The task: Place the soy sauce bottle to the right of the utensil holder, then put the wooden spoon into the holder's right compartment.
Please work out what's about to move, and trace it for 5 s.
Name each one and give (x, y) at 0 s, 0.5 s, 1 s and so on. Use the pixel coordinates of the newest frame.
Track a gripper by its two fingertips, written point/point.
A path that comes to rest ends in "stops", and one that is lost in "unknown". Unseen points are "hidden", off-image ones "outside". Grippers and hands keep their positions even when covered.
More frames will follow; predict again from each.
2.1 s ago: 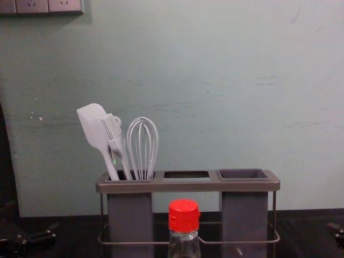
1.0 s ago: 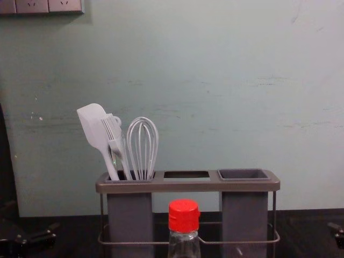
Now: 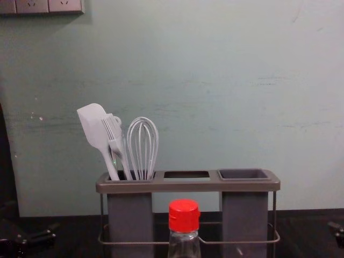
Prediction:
robot's right gripper: (333, 230)/outside (343, 208)/outside outside (339, 209)/outside (293, 233)/(307, 194) (233, 239)/(252, 203) (178, 243)/(204, 208) (163, 237)/(190, 204) (158, 234)/(187, 201) (161, 229)/(184, 204) (168, 222)/(179, 209)

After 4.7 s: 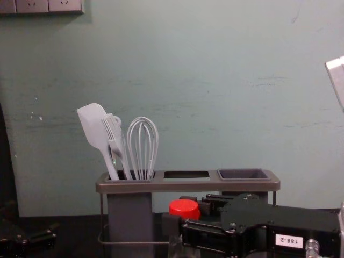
soy sauce bottle with red cap: (184, 254) (187, 246) (203, 234) (274, 209) (341, 207) (340, 208) (323, 211) (313, 212) (309, 218) (309, 220) (309, 221)
robot's right gripper: (164, 225)/(181, 206) (168, 222)/(179, 209) (177, 191)/(188, 182) (261, 150)/(269, 142) (340, 151)/outside (341, 156)/outside (312, 163)/(322, 156) (303, 163)/(314, 157) (296, 175)/(306, 169) (296, 179)/(306, 173) (294, 181)/(308, 171)

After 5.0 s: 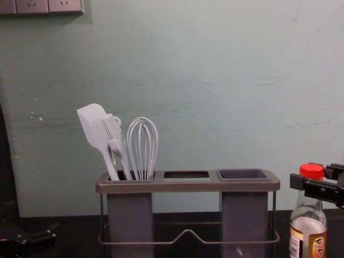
robot's right gripper: (294, 181)/(308, 171) (289, 185)/(315, 168) (289, 185)/(315, 168) (302, 156)/(327, 140) (293, 145)/(315, 123) outside/(306, 229) outside outside outside outside outside

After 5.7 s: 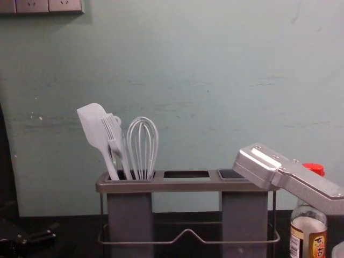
wooden spoon: hidden hidden hidden (271, 256) (274, 164) (260, 114) (243, 89) (233, 98) (232, 117) (235, 133) (235, 153)
robot's right gripper: outside outside outside outside/(262, 256) (216, 115)/(248, 99) (208, 62)/(243, 47) (202, 41)/(237, 26) (194, 55)/(228, 40) (193, 73)/(226, 58) (198, 92)/(230, 76) (201, 114)/(233, 98)

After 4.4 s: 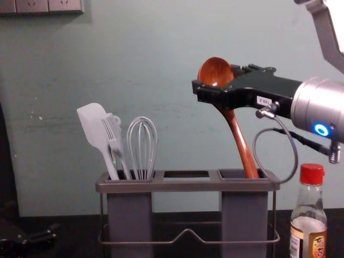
wooden spoon: (235, 128) (234, 150) (236, 163) (236, 172) (235, 184) stops
robot's right gripper: (196, 86)/(229, 71) (200, 111)/(232, 94) (204, 126)/(236, 109) (207, 135)/(238, 118) (203, 136)/(241, 116) (203, 136)/(241, 116) (204, 126)/(242, 105) (217, 101)/(257, 83) (234, 117)/(272, 101) (265, 184)/(300, 159) (263, 255)/(300, 216)

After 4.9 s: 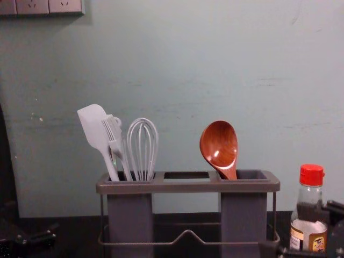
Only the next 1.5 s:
robot's right gripper: (263, 248)/(299, 211) outside/(306, 221) outside/(307, 227) outside/(306, 226)

